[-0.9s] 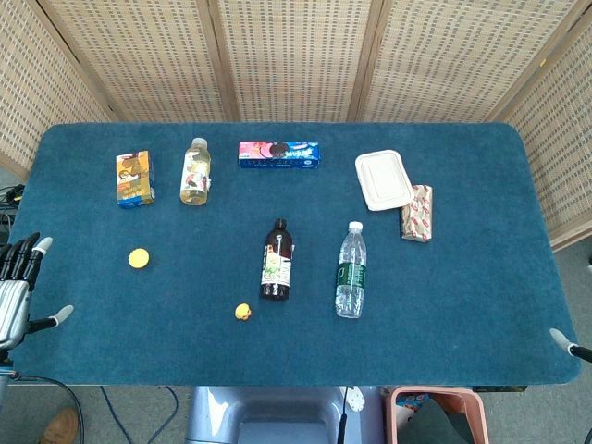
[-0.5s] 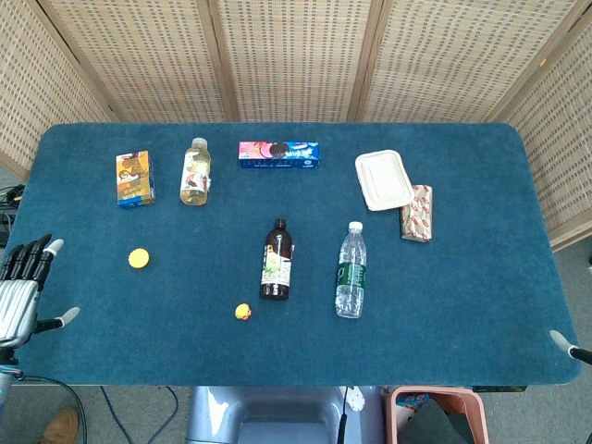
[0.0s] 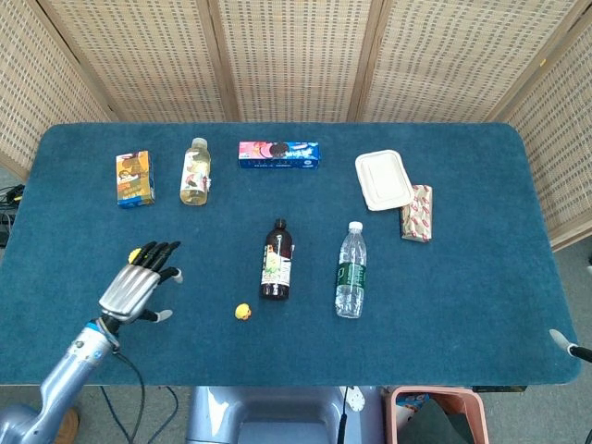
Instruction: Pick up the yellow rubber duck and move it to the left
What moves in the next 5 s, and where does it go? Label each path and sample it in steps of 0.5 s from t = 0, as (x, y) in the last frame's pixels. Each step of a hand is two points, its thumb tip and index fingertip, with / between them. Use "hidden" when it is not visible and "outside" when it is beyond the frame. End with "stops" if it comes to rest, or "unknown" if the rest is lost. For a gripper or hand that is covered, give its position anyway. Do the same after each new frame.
yellow rubber duck: (242, 312) (242, 312) (242, 312) (245, 311) (229, 291) (157, 263) (129, 257) (138, 256) stops
left robot hand: (170, 313)/(179, 279) (222, 314)/(231, 290) (236, 319)/(246, 295) (240, 320)/(248, 302) (225, 300)/(231, 282) (157, 273)/(158, 253) (130, 267)/(128, 248) (137, 266)/(136, 247) (137, 266)/(134, 249) (139, 270)/(132, 218) (100, 273)/(82, 206)
right robot hand: (551, 331)/(590, 268) (552, 331)/(590, 268) (552, 330)/(590, 268) (553, 330)/(590, 268) (550, 330)/(590, 268) (543, 331)/(577, 268) (540, 330)/(573, 268) (542, 331)/(574, 268) (545, 331)/(579, 268) (546, 331)/(580, 268) (548, 331)/(585, 267)

